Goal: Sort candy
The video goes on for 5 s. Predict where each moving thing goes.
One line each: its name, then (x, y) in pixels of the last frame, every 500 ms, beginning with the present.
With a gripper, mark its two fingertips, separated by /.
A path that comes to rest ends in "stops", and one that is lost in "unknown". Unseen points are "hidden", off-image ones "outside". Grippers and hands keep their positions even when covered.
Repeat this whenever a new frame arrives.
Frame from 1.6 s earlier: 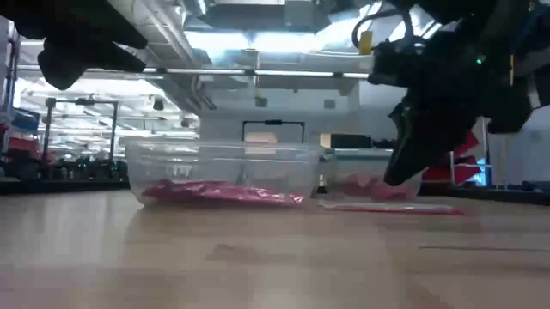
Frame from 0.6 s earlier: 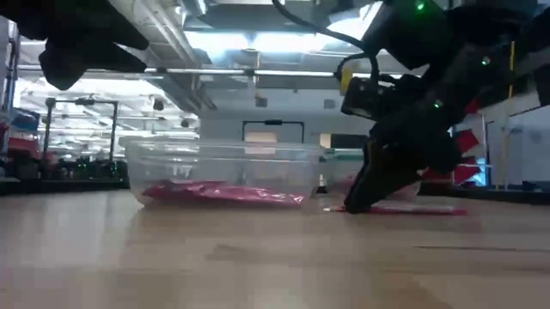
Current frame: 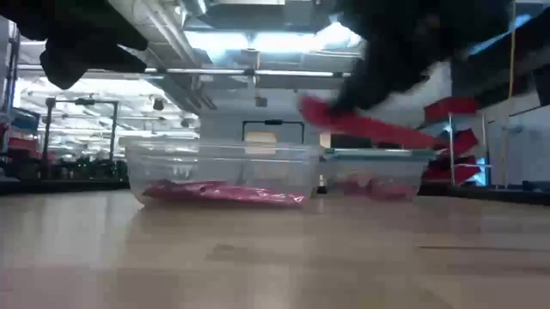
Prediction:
pink candy packet: (371, 128) (312, 80) (252, 31) (226, 15) (221, 21) (217, 45) (215, 97) (212, 149) (211, 182) (214, 185) (215, 187)
robot's left gripper: (144, 64)/(145, 45) (145, 62)/(146, 44) (200, 55)/(203, 40) (228, 38)/(226, 10) outside (226, 5)/(226, 5) (219, 104)/(219, 104) (204, 142)/(208, 134) (176, 128)/(180, 121) (160, 112)/(163, 103) (156, 99)/(160, 88)
robot's right gripper: (330, 115)/(330, 115) outside outside outside outside outside outside outside (340, 56)/(341, 62) (394, 112)/(387, 102) (425, 164)/(414, 147)

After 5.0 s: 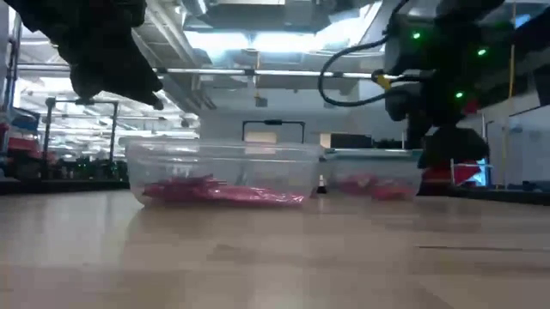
pink candy packet: (215, 187) (215, 187) (215, 187) (215, 187) (215, 187) (215, 187) (215, 187) (215, 187) (215, 187) (216, 188) (228, 189)
clear lid with teal rim: (378, 154) (408, 155) (437, 157) (449, 167) (451, 167) (447, 161) (444, 155) (344, 88) (218, 70) (187, 99) (221, 125)
clear plastic container: (223, 173) (223, 173) (223, 173) (223, 173) (223, 173) (223, 173) (223, 173) (223, 173) (223, 173) (224, 173) (236, 173)
robot's left gripper: (156, 99)/(160, 88) (158, 99)/(161, 88) (157, 110)/(161, 100) (157, 112)/(161, 102) (157, 112)/(161, 102) (158, 112)/(162, 101) (158, 111)/(162, 101) (167, 91)/(170, 79) outside outside outside
robot's right gripper: (423, 165)/(413, 148) (409, 160)/(406, 154) (397, 141)/(397, 141) (390, 109)/(390, 109) (501, 129)/(487, 122) (495, 180)/(495, 164) (473, 145)/(473, 144) (392, 44)/(392, 44) (271, 25)/(271, 25) (283, 81)/(283, 81) (315, 115)/(312, 113)

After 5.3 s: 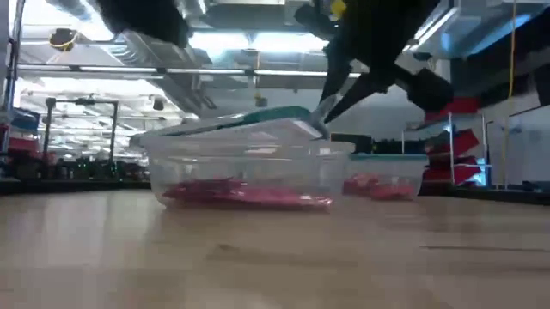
pink candy packet: (240, 190) (258, 191) (261, 191) (261, 191) (234, 191) (220, 191) (220, 191) (210, 191) (204, 191) (201, 191) (191, 191)
clear lid with teal rim: (232, 130) (243, 136) (244, 137) (244, 136) (238, 129) (241, 118) (247, 121) (228, 124) (213, 123) (210, 122) (199, 119)
clear plastic container: (247, 173) (267, 173) (271, 173) (271, 173) (244, 171) (231, 170) (231, 170) (218, 169) (209, 169) (206, 169) (196, 167)
robot's left gripper: (188, 42)/(193, 34) (180, 51)/(185, 45) (110, 84)/(116, 82) (111, 150)/(118, 148) (121, 148)/(123, 136) (108, 128)/(109, 113) (94, 66)/(94, 61) (46, 111)/(46, 108) (43, 108)/(44, 105) (77, 109)/(78, 107) (62, 150)/(64, 149)
robot's right gripper: (325, 118)/(320, 115) (355, 128)/(338, 118) (417, 122)/(397, 110) (385, 190)/(393, 188) (340, 202)/(355, 201) (377, 170)/(386, 169) (386, 187)/(386, 188) (363, 157)/(378, 159) (346, 104)/(355, 107) (361, 129)/(372, 122) (343, 142)/(348, 137)

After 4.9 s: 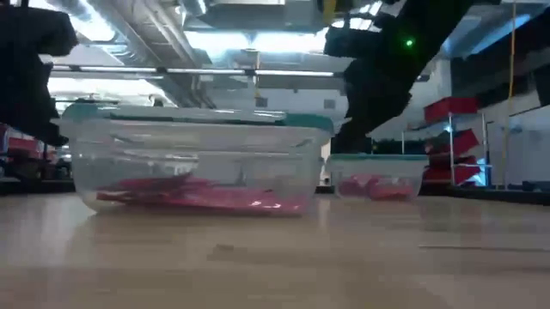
pink candy packet: (191, 191) (192, 191) (180, 191) (167, 191) (162, 191) (158, 191) (157, 191) (157, 191) (154, 191) (150, 191) (146, 191)
clear lid with teal rim: (198, 119) (202, 119) (195, 110) (183, 110) (177, 115) (172, 114) (172, 114) (172, 114) (166, 115) (159, 115) (152, 116)
clear plastic container: (195, 167) (198, 167) (186, 167) (173, 167) (168, 167) (164, 167) (164, 167) (164, 167) (161, 168) (157, 168) (153, 168)
robot's left gripper: (64, 143)/(65, 142) (64, 147)/(65, 146) (72, 140)/(73, 139) (70, 137)/(71, 136) (40, 121)/(41, 121) (51, 117)/(52, 117) (59, 114)/(61, 114) (2, 113)/(2, 111) outside (77, 15)/(76, 9) (158, 134)/(159, 132)
robot's right gripper: (339, 143)/(345, 138) (351, 133)/(354, 129) (338, 138)/(344, 131) (333, 131)/(338, 126) (338, 124)/(341, 121) (314, 86)/(320, 86) (324, 125)/(324, 132) (299, 134)/(308, 133) (292, 152)/(294, 154) (266, 88)/(266, 88) (319, 130)/(319, 130)

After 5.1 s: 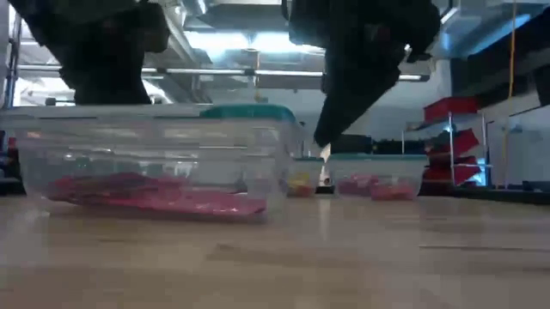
pink candy packet: (145, 191) (159, 191) (168, 191) (188, 191) (214, 191) (214, 191) (223, 189) (235, 191) (223, 191) (216, 192) (249, 193)
clear lid with teal rim: (150, 116) (163, 118) (175, 118) (192, 122) (219, 130) (219, 130) (230, 134) (240, 131) (230, 128) (222, 126) (259, 126)
clear plastic container: (152, 168) (163, 168) (174, 168) (192, 168) (218, 170) (218, 170) (231, 172) (242, 170) (231, 170) (223, 170) (260, 170)
robot's left gripper: (156, 144)/(156, 142) (161, 172)/(161, 172) (172, 166)/(173, 166) (176, 163)/(176, 162) (171, 161)/(171, 160) (172, 161)/(173, 161) (183, 173)/(183, 173) (191, 137)/(191, 137) (150, 89)/(150, 89) (103, 151)/(103, 151) (140, 164)/(140, 164)
robot's right gripper: (318, 141)/(318, 141) (297, 148)/(297, 148) (313, 11)/(313, 12) (309, 141)/(309, 141) (338, 117)/(338, 117) (252, 125)/(252, 125) (248, 152)/(248, 152) (276, 106)/(276, 106) (243, 110)/(243, 110) (239, 152)/(239, 152) (236, 157)/(236, 157)

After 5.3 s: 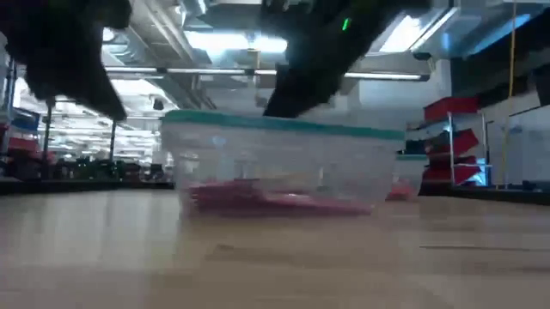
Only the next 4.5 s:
pink candy packet: (269, 194) (270, 194) (271, 194) (281, 197) (292, 200) (292, 200) (301, 201) (309, 203) (263, 182) (234, 190)
clear lid with teal rim: (282, 126) (282, 125) (282, 125) (298, 110) (303, 106) (303, 106) (315, 106) (321, 100) (266, 112) (235, 132)
clear plastic container: (282, 171) (282, 170) (282, 170) (295, 165) (303, 163) (303, 163) (315, 163) (321, 161) (267, 155) (235, 169)
robot's left gripper: (128, 121)/(128, 121) (200, 117)/(200, 117) (241, 165)/(241, 165) (250, 178)/(250, 178) (238, 194)/(238, 194) (234, 152)/(234, 152) (258, 175)/(258, 175) (265, 180)/(265, 180) (230, 146)/(230, 146) (210, 96)/(210, 96)
robot's right gripper: (258, 127)/(258, 127) (290, 113)/(290, 113) (284, 138)/(284, 138) (282, 137)/(282, 137) (325, 74)/(325, 74) (421, 106)/(421, 106) (400, 133)/(400, 133) (391, 133)/(391, 133) (354, 137)/(354, 137) (271, 119)/(271, 119)

